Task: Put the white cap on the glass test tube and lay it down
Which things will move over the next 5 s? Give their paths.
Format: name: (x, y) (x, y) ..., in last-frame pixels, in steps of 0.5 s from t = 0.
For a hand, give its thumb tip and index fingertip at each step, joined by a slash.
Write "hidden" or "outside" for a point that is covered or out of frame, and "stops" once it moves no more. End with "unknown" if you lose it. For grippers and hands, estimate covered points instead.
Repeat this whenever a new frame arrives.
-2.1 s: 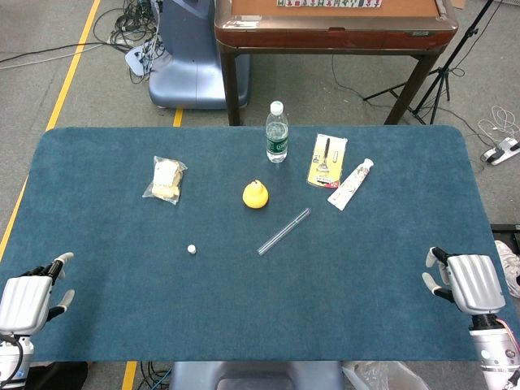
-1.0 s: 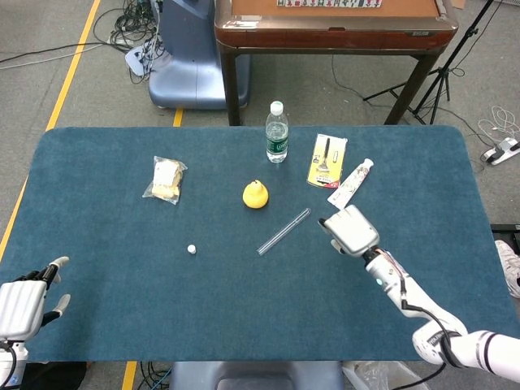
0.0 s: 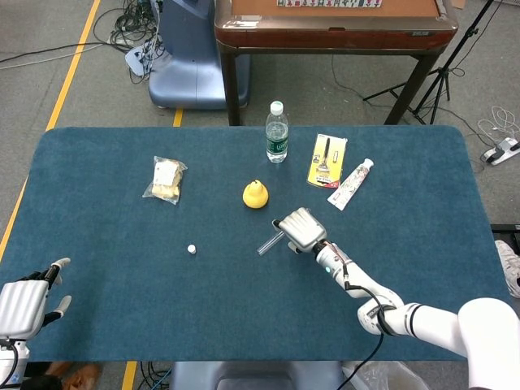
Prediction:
glass test tube: (284, 232) (284, 232) (284, 232) (285, 232) (286, 230) (287, 221) (311, 212) (330, 212) (336, 214) (339, 214) (340, 214)
left robot hand: (69, 297)/(69, 260) (69, 298)/(69, 261) (69, 298)/(68, 260) (68, 299)/(66, 260) (74, 292)/(73, 254) (90, 275)/(92, 239) (152, 253)/(162, 227) (178, 252)/(188, 230) (188, 254)/(196, 236) (190, 255)/(196, 240) (191, 254)/(194, 242)
right robot hand: (289, 244)/(276, 229) (283, 242)/(271, 230) (282, 241)/(272, 230) (281, 239)/(274, 232) (281, 237)/(274, 230) (280, 231)/(274, 223) (301, 223)/(297, 213) (321, 222)/(317, 213) (325, 225)/(321, 215) stops

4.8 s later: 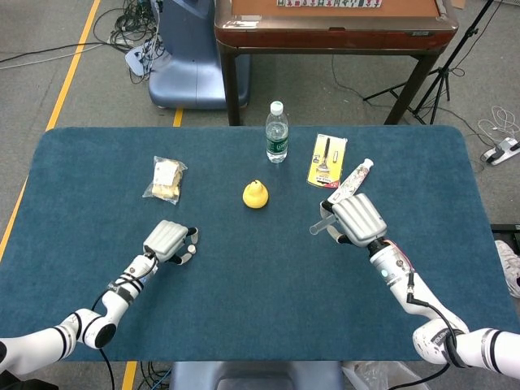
glass test tube: (340, 214) (341, 214) (342, 214) (343, 214) (329, 220) (300, 227) (275, 226) (258, 223) (250, 226) stops
small white cap: (192, 249) (192, 249) (192, 249) (191, 246) (176, 230) (174, 213) (192, 207) (208, 208) (216, 213) (216, 214) (216, 218)
left robot hand: (190, 254)/(194, 242) (191, 253)/(194, 243) (192, 253)/(194, 244) (191, 251)/(192, 241) (176, 235)/(177, 225) (173, 218)/(174, 206) (190, 213)/(191, 201) (206, 214)/(208, 202) (215, 219)/(218, 207) (215, 220)/(218, 208) (214, 224)/(218, 212)
right robot hand: (328, 227)/(324, 217) (329, 227)/(325, 217) (330, 227)/(326, 218) (330, 227)/(326, 218) (315, 229)/(310, 220) (284, 231)/(279, 221) (258, 228)/(253, 217) (238, 225)/(233, 214) (229, 227)/(224, 216) stops

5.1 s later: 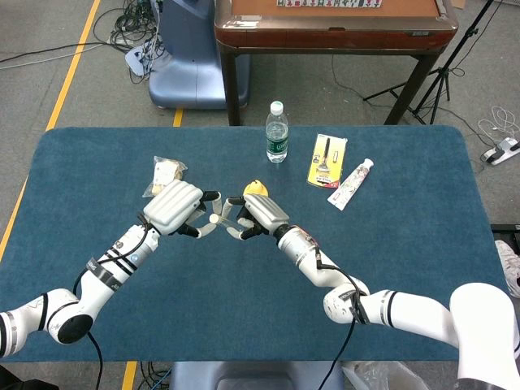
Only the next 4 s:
glass test tube: (247, 227) (249, 227) (271, 223) (271, 232) (262, 235) (255, 236) stops
small white cap: (216, 219) (217, 215) (238, 220) (240, 236) (230, 243) (224, 249) (224, 255) stops
left robot hand: (214, 225)/(218, 213) (213, 224)/(223, 206) (192, 220)/(204, 176) (175, 226)/(188, 178) (169, 232)/(182, 184) (165, 235)/(177, 186) (152, 232)/(160, 184) (113, 235)/(114, 189) (82, 249)/(79, 206)
right robot hand: (228, 228)/(224, 217) (231, 227)/(227, 216) (259, 226)/(255, 216) (264, 238)/(259, 228) (255, 242)/(250, 233) (251, 241)/(245, 228) (264, 234)/(254, 214) (316, 223)/(309, 209) (370, 236)/(366, 222)

